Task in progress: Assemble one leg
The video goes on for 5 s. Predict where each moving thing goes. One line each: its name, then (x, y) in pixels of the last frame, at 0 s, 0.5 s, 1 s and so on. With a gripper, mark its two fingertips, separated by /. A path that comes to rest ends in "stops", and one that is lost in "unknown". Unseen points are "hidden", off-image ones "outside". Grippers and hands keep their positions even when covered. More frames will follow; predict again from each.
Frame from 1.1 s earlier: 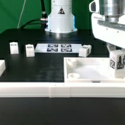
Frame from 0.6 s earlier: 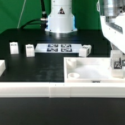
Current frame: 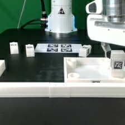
gripper: (111, 58)/outside (107, 60)/outside (106, 63)/outside (113, 62)/(124, 62) (113, 62)/(124, 63) (115, 61)/(124, 64) (118, 61)/(123, 65) (114, 59)/outside (109, 60)/outside (103, 63)/outside (108, 63)/(123, 62)

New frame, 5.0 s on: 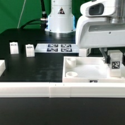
gripper: (108, 63)/(123, 62) (110, 63)/(122, 63) (111, 61)/(121, 64) (112, 61)/(118, 65) (111, 59)/(120, 66) (108, 59)/outside (107, 61)/outside (106, 62)/outside (112, 62)/(124, 62) (110, 62)/(122, 63) (112, 61)/(120, 64)

